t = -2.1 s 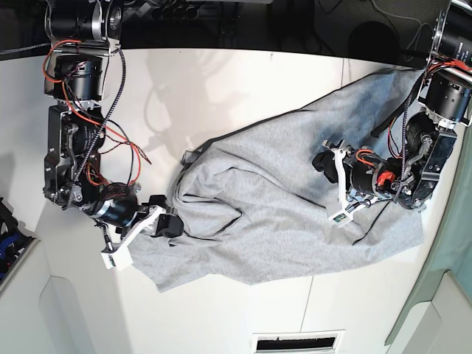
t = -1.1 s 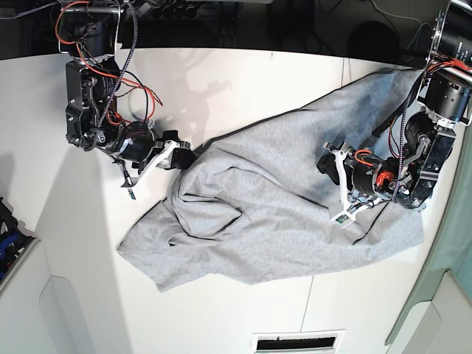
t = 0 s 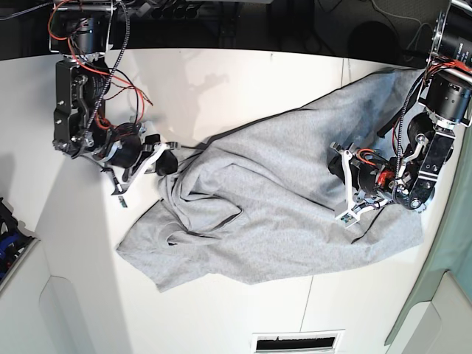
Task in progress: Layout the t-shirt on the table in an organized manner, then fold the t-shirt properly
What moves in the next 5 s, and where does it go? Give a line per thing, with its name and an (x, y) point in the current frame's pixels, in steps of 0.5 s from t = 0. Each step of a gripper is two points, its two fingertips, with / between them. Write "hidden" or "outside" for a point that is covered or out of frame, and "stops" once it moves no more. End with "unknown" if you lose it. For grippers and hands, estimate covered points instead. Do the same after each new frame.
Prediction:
grey t-shirt: (292, 193) (290, 192) (283, 186) (277, 177) (276, 170) (276, 171) (276, 171) (270, 170) (261, 168) (258, 167) (257, 166)
robot's left gripper: (337, 177)/(324, 165) (347, 170)/(334, 162) (347, 158)/(334, 149) (340, 136)/(329, 129) (378, 167)/(369, 159) (378, 173)/(368, 166) (378, 176)/(368, 169) (380, 138)/(374, 133) (385, 110)/(378, 105) (400, 121)/(393, 115) (402, 125)/(395, 119)
robot's right gripper: (177, 171)/(177, 171) (131, 191)/(130, 192) (100, 147)/(100, 147) (112, 78)/(111, 78) (102, 137)/(85, 137) (189, 193)/(167, 209) (219, 173)/(204, 184) (190, 215)/(189, 216) (87, 205)/(86, 206) (77, 169)/(64, 169) (127, 224)/(121, 225)

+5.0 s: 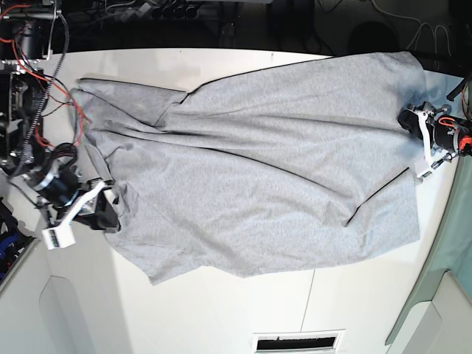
grey t-shirt: (257, 166) (256, 166) (246, 163) (234, 158) (232, 157) (232, 157) (232, 157) (232, 157) (232, 157) (231, 157) (226, 167)
robot's left gripper: (402, 123)/(395, 117) (393, 180)/(392, 180) (389, 222)/(388, 222) (378, 229)/(377, 229) (385, 187)/(381, 185) (367, 134)/(358, 124) (402, 122)/(389, 112) (426, 95)/(412, 91) (415, 84)/(401, 82) (399, 87)/(398, 87) (405, 109)/(404, 109)
robot's right gripper: (119, 227)/(110, 229) (150, 203)/(150, 203) (98, 178)/(98, 178) (68, 189)/(68, 189) (33, 153)/(33, 153) (28, 79)/(13, 78) (63, 61)/(48, 63) (66, 64)/(51, 65) (68, 69)/(53, 69) (70, 68)/(70, 68) (40, 104)/(39, 104)

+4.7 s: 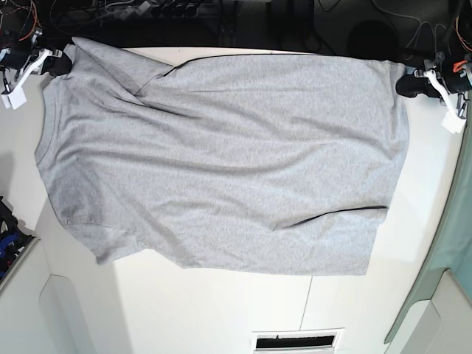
grey t-shirt: (230, 157) (223, 173) (219, 181) (219, 178) (222, 174) (223, 173) (222, 164) (220, 154) (218, 169) (218, 179) (219, 187)
robot's left gripper: (397, 94)/(396, 94) (414, 124)/(413, 124) (419, 153)/(418, 153) (413, 148)/(412, 148) (395, 100)/(394, 100) (396, 100)/(395, 100) (402, 97)/(401, 97) (412, 111)/(412, 111) (429, 135)/(429, 135) (441, 156)/(440, 156) (440, 174)/(439, 174)
robot's right gripper: (68, 73)/(67, 73) (32, 126)/(31, 126) (26, 160)/(25, 160) (35, 105)/(23, 102) (68, 80)/(57, 76) (122, 84)/(110, 82) (95, 78)/(94, 78) (68, 49)/(67, 49) (44, 123)/(44, 123) (38, 154)/(38, 155) (75, 173)/(75, 173)

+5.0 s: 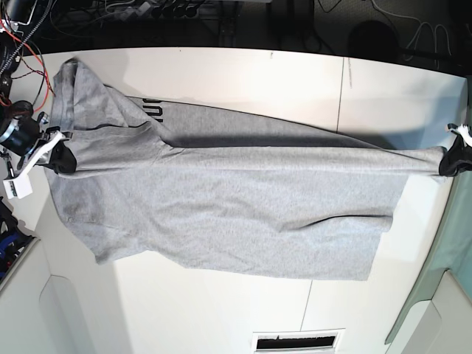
grey t-shirt: (219, 187) (217, 186) (215, 186) (215, 186) (215, 185) (215, 185) (215, 185) (215, 185) (208, 172) (202, 159) (202, 149)
robot's left gripper: (440, 174)/(439, 174) (406, 198)/(405, 198) (402, 201)/(390, 196) (400, 215)/(387, 211) (360, 199)/(346, 190) (401, 209)/(382, 206) (415, 197)/(397, 200) (406, 183)/(389, 183) (388, 173)/(387, 173) (376, 118)/(375, 118) (387, 101)/(386, 100)
robot's right gripper: (75, 173)/(75, 173) (89, 147)/(89, 147) (101, 125)/(86, 127) (25, 144)/(9, 139) (54, 105)/(39, 95) (94, 109)/(80, 99) (97, 108)/(83, 99) (99, 105)/(86, 96) (80, 99)/(78, 99) (42, 99)/(41, 99) (39, 88)/(37, 87)

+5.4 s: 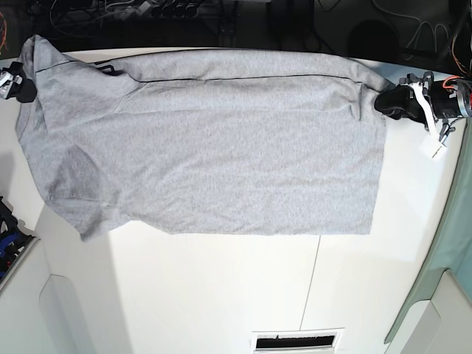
grey t-shirt: (202, 140) (202, 139) (202, 139) (202, 139) (202, 137) (200, 132) (199, 127) (196, 121) (194, 117) stops
robot's left gripper: (380, 112)/(373, 106) (376, 138)/(360, 123) (401, 167)/(384, 160) (393, 205)/(377, 208) (373, 210)/(360, 214) (355, 212)/(354, 213) (365, 205)/(365, 205) (367, 155)/(367, 155) stops
robot's right gripper: (34, 101)/(19, 97) (10, 212)/outside (39, 186)/(22, 178) (56, 193)/(40, 185) (60, 194)/(44, 187) (48, 203)/(48, 203) (27, 192)/(26, 192) (30, 142)/(22, 141) (23, 206)/(6, 199) (62, 185)/(45, 180) (57, 187)/(56, 187)

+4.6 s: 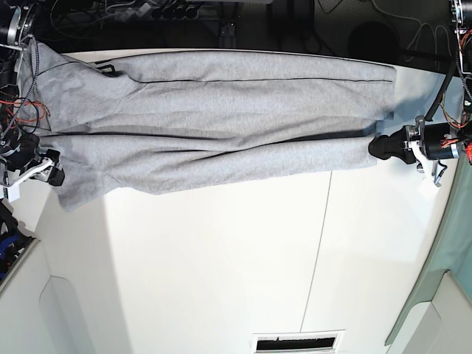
grey t-shirt: (194, 117) (194, 119) (196, 108) (195, 104) (193, 101) (192, 97) (195, 104) (198, 111) (200, 119) (201, 127) (195, 126)
robot's left gripper: (369, 151)/(369, 150) (369, 153)/(369, 153) (397, 135)/(397, 135) (388, 94)/(386, 92) (397, 116)/(388, 109) (401, 105)/(389, 104) (389, 95)/(377, 96) (368, 104)/(367, 104) (391, 185)/(389, 185) (352, 199)/(350, 198) (272, 176)/(261, 166)
robot's right gripper: (63, 186)/(46, 181) (56, 192)/(55, 192) (39, 178)/(39, 178) (38, 116)/(37, 115) (27, 138)/(21, 137) (61, 123)/(60, 123) (90, 109)/(90, 109) (91, 110)/(91, 110) (88, 143)/(88, 143) (55, 150)/(55, 150) (63, 129)/(59, 128)

